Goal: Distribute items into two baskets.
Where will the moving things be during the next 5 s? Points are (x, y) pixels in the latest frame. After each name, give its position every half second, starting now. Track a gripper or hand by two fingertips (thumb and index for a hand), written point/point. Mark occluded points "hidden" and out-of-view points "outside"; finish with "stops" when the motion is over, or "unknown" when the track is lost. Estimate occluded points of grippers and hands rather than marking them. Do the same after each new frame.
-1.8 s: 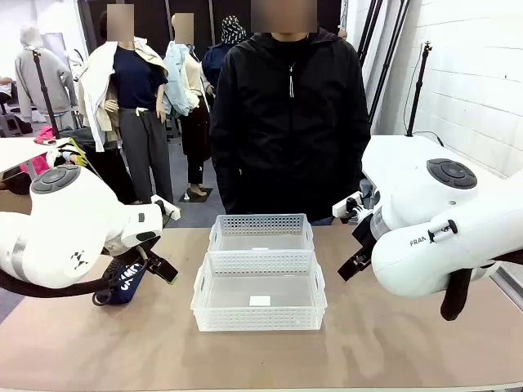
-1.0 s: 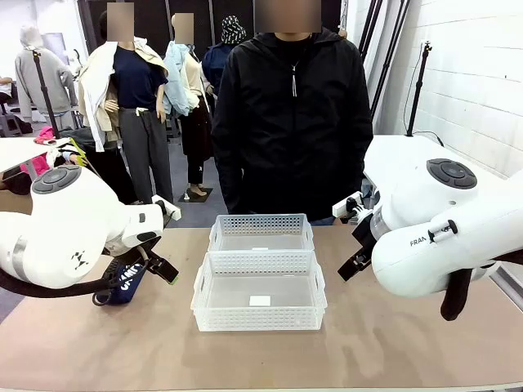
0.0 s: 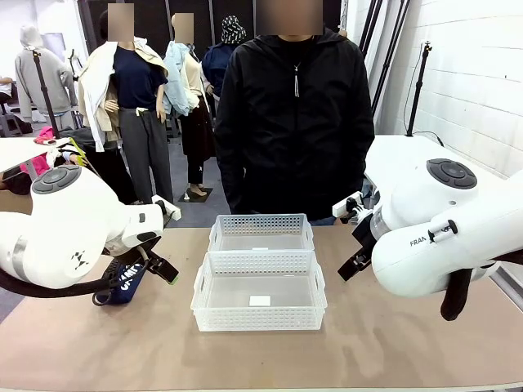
hand on the left: outside outside outside outside (266, 212)/(257, 220) (236, 213)/(219, 220) (207, 213)/(182, 220) (183, 213)/(152, 220) stops
hand on the right: (334, 230)/(339, 240) (334, 230)/(339, 240) (334, 230)/(339, 240) (334, 230)/(339, 240) (334, 230)/(339, 240) (330, 229)/(335, 239) (326, 228)/(331, 238) (323, 227)/(327, 238) (323, 229)/(328, 239) (325, 229)/(330, 240) (329, 230)/(334, 241)
robot's left gripper: (173, 280)/(148, 264) (169, 281)/(146, 265) (118, 260)/(100, 246) (72, 236)/(64, 232) outside outside outside outside stops
robot's right gripper: (369, 258)/(343, 277) (358, 261)/(334, 277) (385, 242)/(365, 256) (410, 224)/(395, 227) (454, 207)/(443, 197) (465, 204)/(458, 190) (464, 204)/(455, 193) stops

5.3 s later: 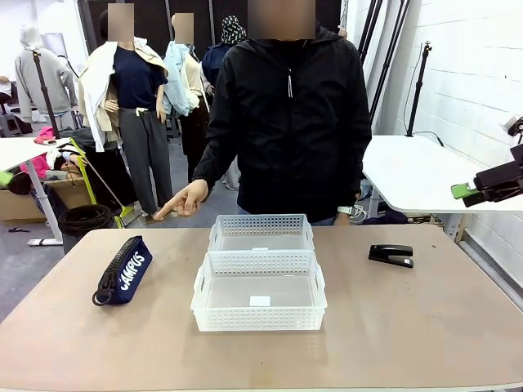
hand on the left: (187, 212)/(155, 219) (189, 212)/(157, 218) (190, 213)/(159, 218) (190, 213)/(160, 218) (190, 214)/(160, 219) (190, 215)/(159, 220) (189, 215)/(159, 221) (189, 216)/(160, 222) (190, 216)/(161, 222) (190, 215)/(161, 222) (194, 210)/(171, 217)
robot's left gripper: (5, 186)/outside (49, 157)/(30, 161) (108, 177)/(83, 176) (129, 203)/(102, 202) (128, 197)/(100, 196) (131, 207)/(104, 206) (143, 239)/(112, 235) (139, 255)/(108, 250) (143, 268)/(113, 264) (141, 273)/(113, 269) (132, 274)/(118, 272)

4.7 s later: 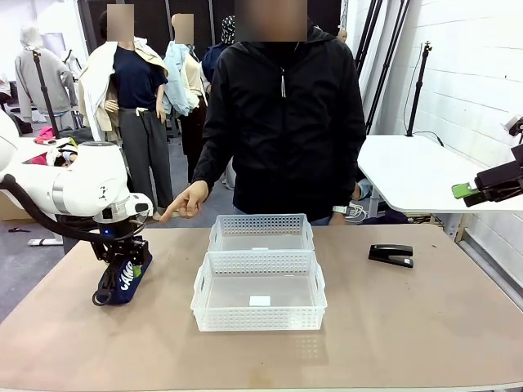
navy CAMPUS pencil case: (125, 270) (123, 271) (106, 255) (67, 218) (49, 200) (46, 197) (47, 198) (56, 192) (72, 184) (88, 175) (127, 182)
hand on the left: (190, 215)/(161, 221) (196, 207)/(177, 214) outside (264, 182)/(264, 190) (270, 197)/(260, 210) (273, 204)/(259, 219) (271, 205)/(257, 220) (271, 205)/(256, 220) (273, 205)/(258, 220) (276, 204)/(260, 220) (279, 205)/(263, 220)
robot's left gripper: (137, 275)/(115, 271) (127, 273)/(119, 272) (119, 268)/(116, 268) (66, 218)/(63, 218) (45, 196)/(42, 195) (48, 199)/(45, 199) (48, 198)/(45, 198) (48, 198)/(45, 198) (48, 198)/(45, 198) (79, 177)/(77, 177) (120, 182)/(120, 181)

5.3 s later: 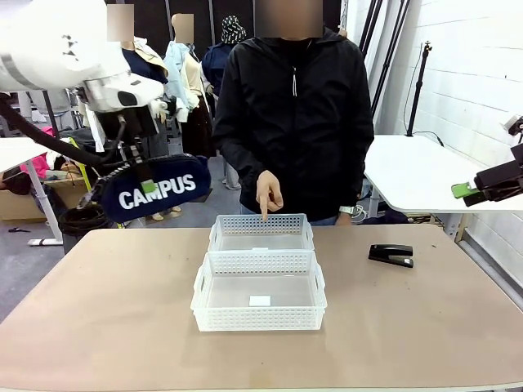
navy CAMPUS pencil case: (154, 188) (188, 191) (212, 212) (221, 226) (221, 235) (201, 229) (189, 225) stops
hand on the left: (280, 205)/(265, 220) (281, 205)/(266, 221) (281, 206)/(266, 221) (281, 177)/(262, 153) (280, 169)/(255, 146) (274, 168)/(250, 147) (269, 167)/(246, 147) (265, 168)/(242, 148) (265, 170)/(243, 150) (270, 168)/(257, 161) (274, 172)/(266, 178)
hand on the right: (334, 230)/(339, 240) (335, 230)/(340, 240) (335, 230)/(340, 240) (335, 230)/(340, 240) (335, 230)/(340, 240) (328, 229)/(333, 239) (324, 229)/(328, 239) (324, 229)/(329, 239) (324, 228)/(329, 238) (328, 228)/(333, 238) (331, 228)/(336, 238)
robot's left gripper: (148, 190)/(147, 188) (181, 193)/(181, 191) (206, 214)/(206, 212) (215, 229)/(215, 227) (215, 237)/(215, 235) (202, 239)/(203, 237) (181, 228)/(182, 226) stops

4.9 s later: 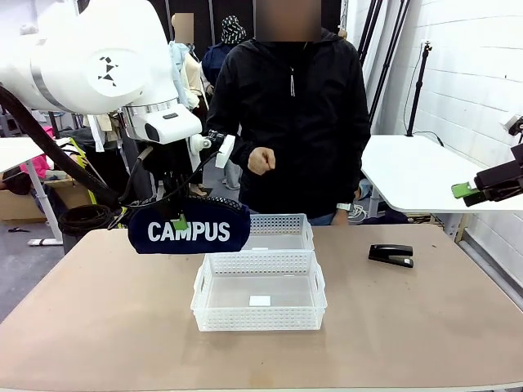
navy CAMPUS pencil case: (189, 225) (189, 225) (189, 225) (189, 225) (189, 225) (191, 225) (220, 219) (242, 220) (261, 218) (264, 221) (264, 227)
hand on the left: (274, 167)/(268, 169) (275, 194)/(257, 213) (271, 191)/(254, 210) (269, 189)/(253, 208) (267, 189)/(252, 207) (268, 187)/(253, 207) (274, 188)/(258, 207) (277, 187)/(262, 207) stops
robot's left gripper: (182, 228)/(183, 226) (182, 228)/(183, 226) (182, 228)/(183, 226) (182, 228)/(183, 226) (182, 228)/(183, 226) (182, 228)/(183, 226) (211, 221)/(212, 219) (236, 220)/(237, 218) (257, 218)/(258, 217) (259, 223)/(259, 222) (261, 228)/(261, 226)

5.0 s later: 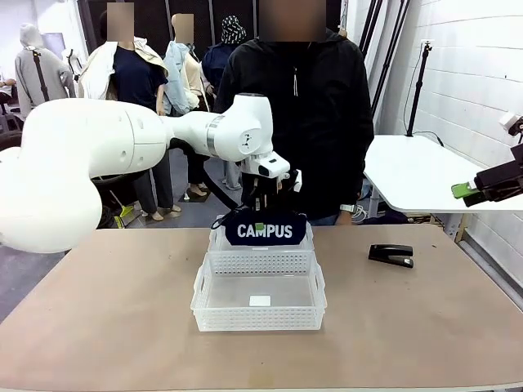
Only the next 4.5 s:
navy CAMPUS pencil case: (264, 227) (264, 232) (263, 240) stops
robot's left gripper: (261, 228)/(261, 226) (260, 234)/(260, 233) (261, 241)/(261, 235) (259, 231)/(258, 218) (244, 211)/(245, 198) (226, 207)/(228, 195) (230, 210)/(232, 198) (229, 210)/(231, 197) (160, 198)/(159, 195) (103, 190)/(99, 189)

